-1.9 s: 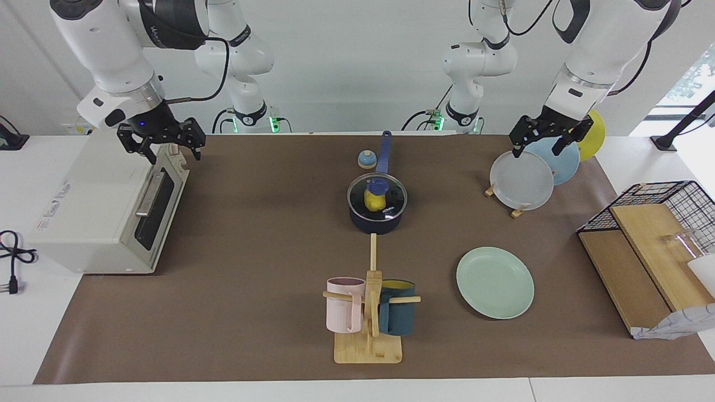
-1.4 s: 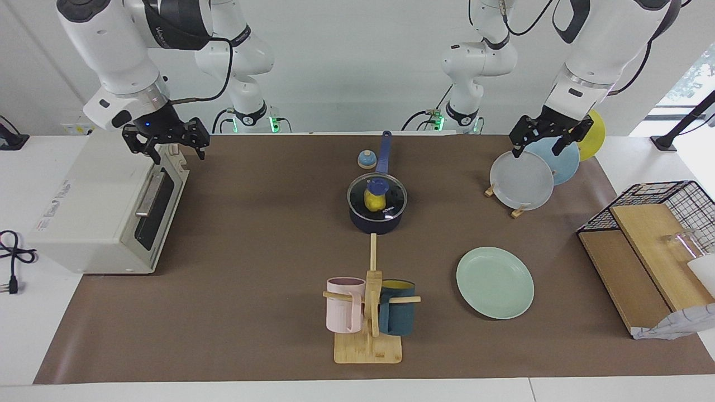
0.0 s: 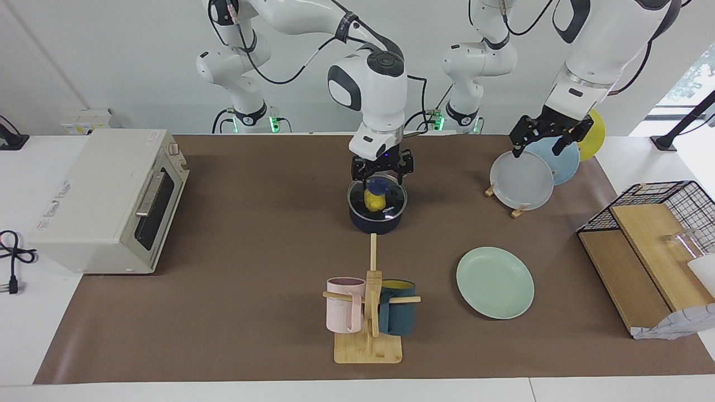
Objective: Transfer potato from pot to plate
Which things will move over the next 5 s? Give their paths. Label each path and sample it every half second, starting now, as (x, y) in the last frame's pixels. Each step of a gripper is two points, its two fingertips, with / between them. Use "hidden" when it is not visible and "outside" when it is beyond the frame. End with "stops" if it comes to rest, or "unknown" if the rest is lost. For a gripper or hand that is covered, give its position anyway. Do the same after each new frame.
glass lid with blue knob: (378, 198) (378, 198) (378, 198) (378, 198) (375, 199) (350, 208) (286, 227) (237, 238) (230, 236) stops
robot's left gripper: (518, 155)/(555, 153) (518, 155)/(554, 153) (518, 155)/(554, 153) (518, 155)/(554, 153) (518, 155)/(555, 153) (518, 155)/(555, 153) (507, 154)/(544, 153) (416, 165)/(451, 163) (352, 199)/(382, 197) stops
robot's right gripper: (365, 188)/(397, 184) (367, 190)/(398, 186) (364, 190)/(394, 187) (366, 193)/(391, 189) (367, 193)/(388, 190) (344, 202)/(366, 198) (266, 221)/(291, 215) (220, 236)/(243, 230) (218, 233)/(240, 227) (216, 232)/(238, 226) (196, 221)/(231, 213)

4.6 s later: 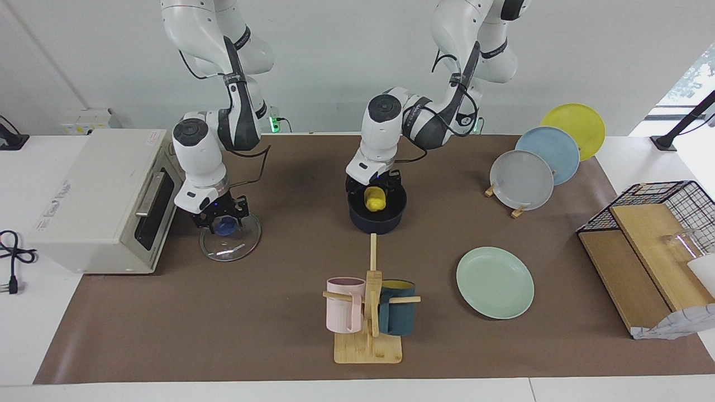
yellow potato: (375, 199) (375, 199) (375, 199) (376, 201) (381, 200) (417, 192) (481, 232) (495, 266) (490, 272) stops
robot's left gripper: (355, 199)/(384, 196) (357, 198)/(385, 196) (357, 199)/(385, 197) (359, 200)/(384, 198) (366, 203)/(384, 202) (402, 189)/(423, 186) (487, 229)/(508, 228) (484, 270)/(504, 270) (483, 271)/(511, 272) (534, 210)/(571, 208) (536, 144)/(573, 142)
robot's right gripper: (214, 232)/(239, 226) (189, 214)/(226, 206) (157, 171)/(198, 167) (158, 167)/(199, 164) (154, 166)/(195, 164) (154, 165)/(195, 163) (153, 165)/(194, 163) (153, 165)/(194, 163) (153, 163)/(194, 161) (157, 162)/(198, 160) (160, 162)/(201, 159)

